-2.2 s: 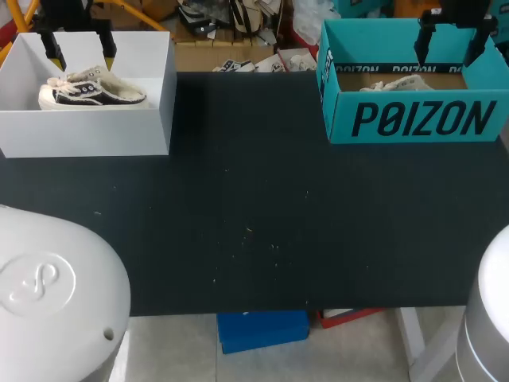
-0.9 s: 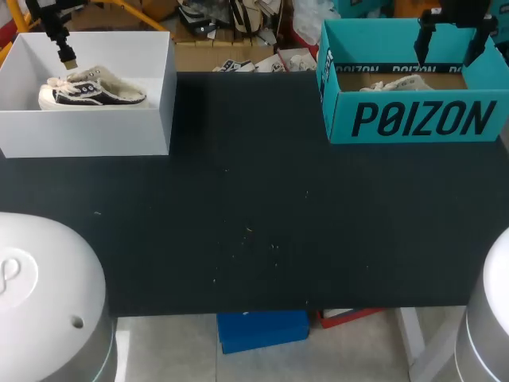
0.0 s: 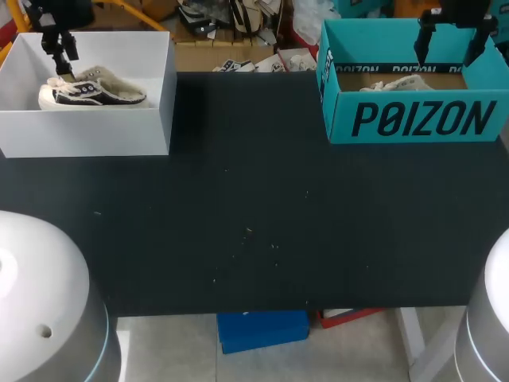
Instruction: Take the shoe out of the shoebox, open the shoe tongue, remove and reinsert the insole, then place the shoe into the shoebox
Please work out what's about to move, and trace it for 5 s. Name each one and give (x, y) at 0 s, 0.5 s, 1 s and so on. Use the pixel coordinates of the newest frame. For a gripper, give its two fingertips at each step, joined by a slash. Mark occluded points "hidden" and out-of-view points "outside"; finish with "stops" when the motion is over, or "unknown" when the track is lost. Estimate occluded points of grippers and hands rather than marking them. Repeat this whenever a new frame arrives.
black and white canvas sneaker: (93, 92) (93, 92) (93, 92) (93, 92) (93, 92) (90, 80) (85, 60) (98, 37) (144, 64) (189, 120) (222, 172)
robot's left gripper: (75, 62)/(72, 81) (81, 70)/(77, 88) (89, 85)/(84, 99) (95, 99)/(91, 108) (98, 107)/(97, 111) (94, 100)/(93, 101) (87, 73)/(86, 74) (101, 41)/(101, 42) (148, 61)/(148, 62) (202, 129)/(202, 130) (232, 182)/(232, 183)

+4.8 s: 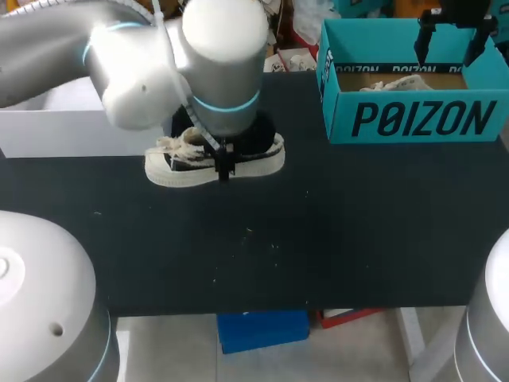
black and white canvas sneaker: (215, 157) (228, 186) (232, 199) (231, 205) stops
robot's left gripper: (223, 163)/(223, 164) (240, 198)/(240, 200) (240, 211)/(240, 212) (244, 207)/(243, 222) (241, 172)/(246, 208) (207, 148)/(206, 181) (188, 153)/(185, 186) (151, 158)/(145, 192) (146, 158)/(139, 192) stops
robot's right gripper: (422, 65)/(463, 65) (422, 65)/(463, 65) (422, 65)/(463, 65) (422, 65)/(463, 65) (422, 65)/(463, 65) (422, 65)/(463, 65) (422, 65)/(463, 65) (422, 65)/(463, 65) (422, 65)/(463, 65) (376, 68)/(412, 59) (376, 84)/(400, 60)

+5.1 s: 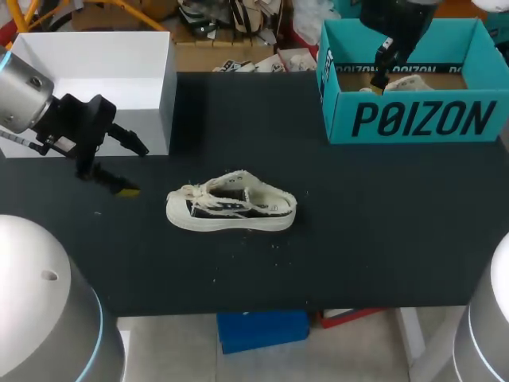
robot's right gripper: (377, 92)/(397, 67) (375, 128)/(376, 96) (380, 127)/(377, 95) (364, 142)/(360, 109) (328, 178)/(328, 142) (309, 196)/(312, 160) (295, 209)/(297, 174) (277, 220)/(280, 186) (272, 226)/(274, 193) (271, 229)/(274, 197) (272, 227)/(275, 198)

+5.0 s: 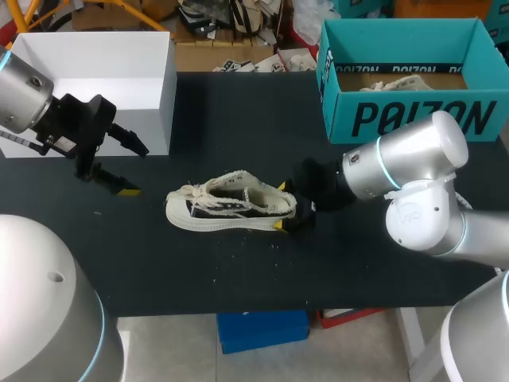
robot's left gripper: (146, 158)/(139, 192) (149, 160)/(147, 192) (172, 171)/(179, 203) (182, 164)/(198, 192) (196, 164)/(228, 177) (204, 171)/(244, 176) (212, 172)/(251, 184) (216, 180)/(254, 193) (214, 189)/(251, 203) (221, 198)/(243, 206) (234, 197)/(235, 198)

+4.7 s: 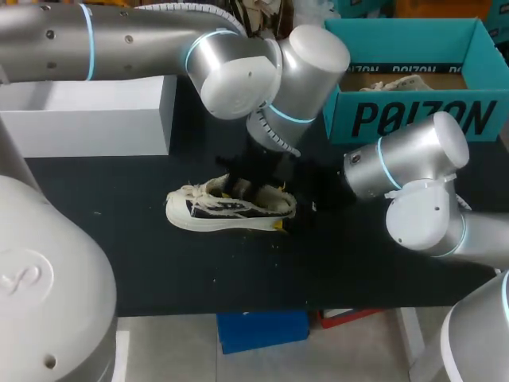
robot's left gripper: (226, 201)/(237, 205) (237, 190)/(238, 191) (233, 170)/(234, 170) (216, 168)/(217, 168) (201, 171)/(202, 171) (193, 178)/(194, 178) (187, 185)/(188, 185) (185, 188)/(186, 188) (184, 183)/(204, 180) (199, 159)/(225, 164) (241, 160)/(243, 162)

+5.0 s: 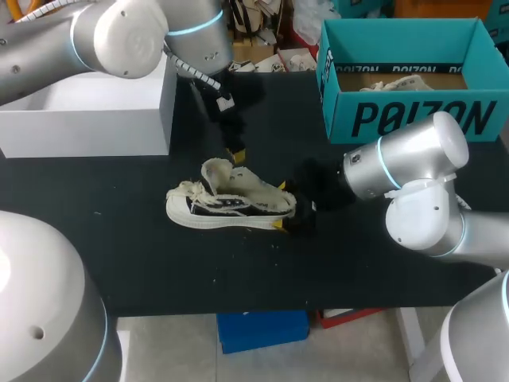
robot's left gripper: (241, 160)/(243, 162) (241, 161)/(241, 161) (240, 173)/(240, 173) (238, 174)/(238, 174) (232, 190)/(232, 190) (241, 200)/(241, 200) (244, 210)/(244, 210) (244, 219)/(244, 219) (244, 222)/(244, 222) (245, 218)/(242, 225) (240, 215)/(238, 223)

